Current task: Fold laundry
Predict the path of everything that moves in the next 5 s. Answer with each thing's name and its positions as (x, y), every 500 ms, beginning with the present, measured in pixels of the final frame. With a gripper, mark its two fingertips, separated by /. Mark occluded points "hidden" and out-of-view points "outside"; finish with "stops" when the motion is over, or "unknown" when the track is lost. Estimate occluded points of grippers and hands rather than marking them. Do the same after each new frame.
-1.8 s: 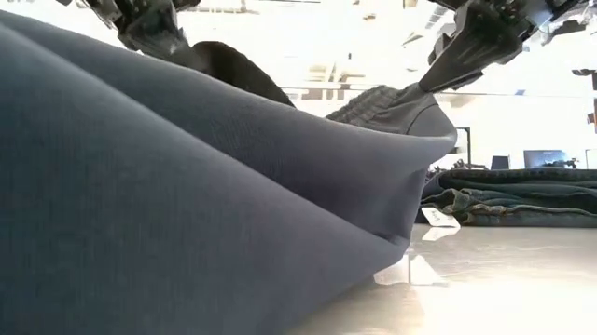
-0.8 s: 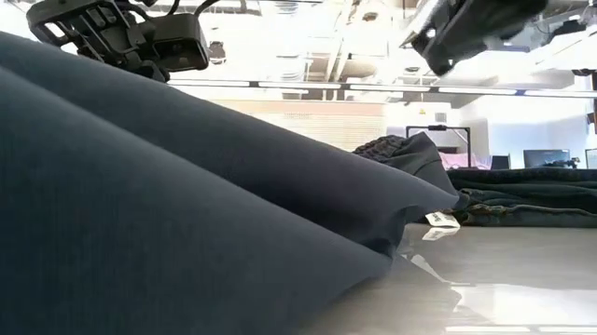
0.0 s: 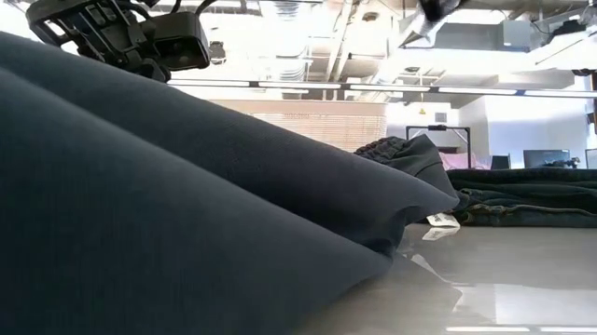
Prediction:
dark gray shorts: (201, 200) (199, 204) (197, 209) (199, 205) (292, 146) (340, 116) (329, 147) (328, 194) (333, 195) (338, 194) (344, 194)
robot's left gripper: (165, 154)/(165, 154) (162, 153)/(162, 153) (162, 153)/(162, 153) (161, 152)/(161, 152) outside outside (194, 117)/(194, 117) (141, 194)/(141, 194) (148, 198)/(148, 198) (152, 194)/(152, 194) (161, 194)/(161, 194)
robot's right gripper: outside (402, 114)/(395, 126) (392, 156)/(397, 170) (373, 150)/(373, 151) outside outside (563, 92)/(557, 94) (566, 217)/(552, 218) (576, 195)/(562, 198) outside/(579, 181) outside/(551, 139)

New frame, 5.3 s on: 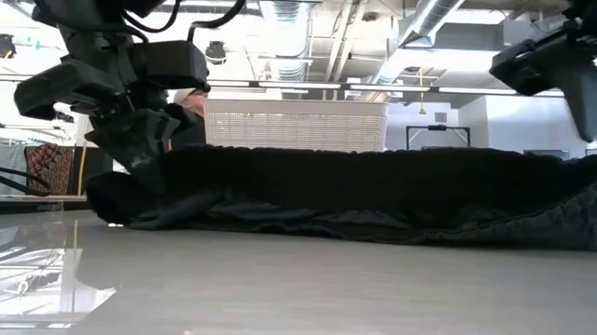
dark gray shorts: (350, 195) (354, 194) (356, 191) (358, 189) (346, 187) (312, 184) (303, 184) (312, 191) (312, 199) (312, 206) (311, 192)
robot's left gripper: (166, 195)/(166, 195) (195, 180)/(195, 180) (229, 135)/(229, 135) (231, 155)/(231, 155) (201, 146)/(201, 146) (54, 155)/(54, 155) outside outside outside outside outside
robot's right gripper: outside/(582, 141) (443, 27)/(405, 48) (327, 30)/(320, 56) (257, 33)/(270, 57) (327, 103)/(329, 106) (367, 121)/(364, 135) (361, 159)/(357, 166) (399, 186)/(392, 194) (467, 163)/(447, 194) (366, 56)/(353, 92) (438, 243)/(430, 243)

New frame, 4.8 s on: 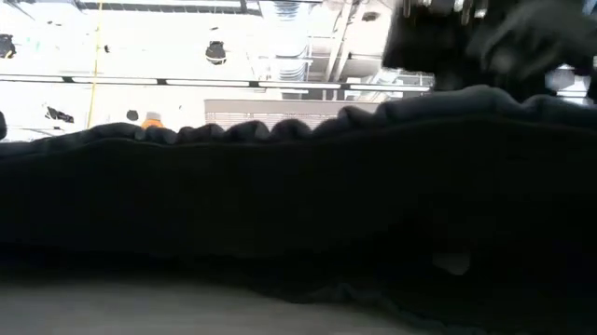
dark gray shorts: (312, 209) (308, 166) (308, 166) (308, 166) (312, 168) (326, 177) (326, 177) (336, 183) (340, 169) (349, 183) (354, 202)
robot's left gripper: outside outside outside outside outside outside outside outside (61, 60)/(61, 60) (141, 61)/(141, 61) (170, 84)/(170, 74)
robot's right gripper: (424, 214)/(413, 213) (538, 159)/(495, 198) outside/(256, 30) (183, 149)/(186, 151) (177, 216)/(176, 210) (205, 186)/(201, 184) (216, 220)/(210, 215) (253, 205)/(253, 205) (354, 149)/(354, 149) (418, 78)/(418, 78) (426, 86)/(426, 86)

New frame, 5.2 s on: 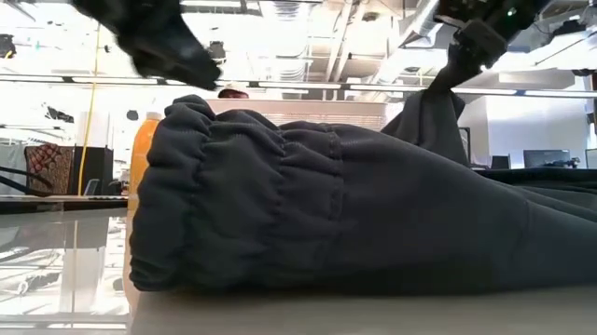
dark gray shorts: (354, 203) (354, 203) (340, 203) (319, 192) (281, 138) (247, 112) (294, 101) (345, 103) (277, 132) (281, 165) (286, 189)
robot's left gripper: (220, 86)/(224, 76) (246, 121)/(248, 116) (239, 170)/(241, 175) (238, 144)/(238, 144) outside outside outside outside outside outside (137, 57)/(136, 57)
robot's right gripper: (424, 96)/(424, 96) (420, 102)/(420, 102) (419, 102)/(419, 101) (412, 82)/(412, 82) outside outside outside outside outside outside (408, 25)/(408, 25)

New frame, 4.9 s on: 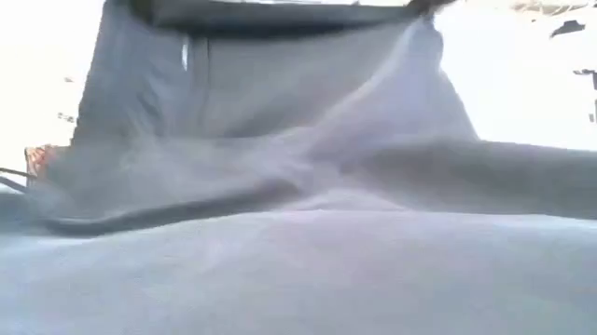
dark gray shorts: (285, 191) (290, 182) (295, 173) (289, 199) (281, 203) (295, 204) (298, 226) (282, 227) (271, 219) stops
robot's left gripper: (149, 20)/(149, 20) (134, 47)/(134, 47) outside outside outside outside outside (62, 226)/(40, 233) (93, 207)/(78, 215) (101, 194)/(86, 201) (187, 146)/(178, 143)
robot's right gripper: (402, 9)/(402, 9) outside outside outside outside (590, 68)/(520, 110) (457, 208)/(423, 214) (419, 158)/(409, 166) (440, 160)/(443, 176) (422, 170)/(439, 200) (362, 179)/(378, 221)

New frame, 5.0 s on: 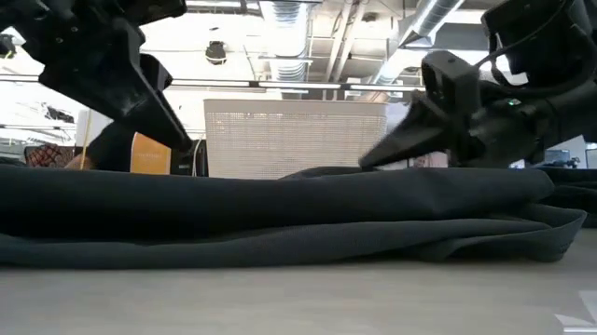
dark gray shorts: (271, 219) (305, 199) (339, 177) (364, 168) (364, 167) (359, 167) (349, 174) (345, 177) (347, 177) (350, 177) (343, 177)
robot's left gripper: (187, 146)/(178, 143) (188, 214)/(185, 215) (328, 232)/(341, 230) (416, 203)/(429, 203) (215, 173)/(215, 173) (214, 239)/(214, 239) (197, 238)/(197, 238) (198, 229)/(198, 229) (202, 235)/(202, 235) (197, 242)/(197, 242) (204, 245)/(204, 245)
robot's right gripper: (362, 179)/(378, 221) (341, 150)/(342, 153) (368, 24)/(367, 27) (355, 25)/(355, 28) (332, 60)/(332, 63) (211, 73)/(214, 79) (227, 106)/(232, 113) (264, 104)/(278, 124) (427, 58)/(429, 71) (530, 205)/(530, 205) (400, 115)/(399, 117)

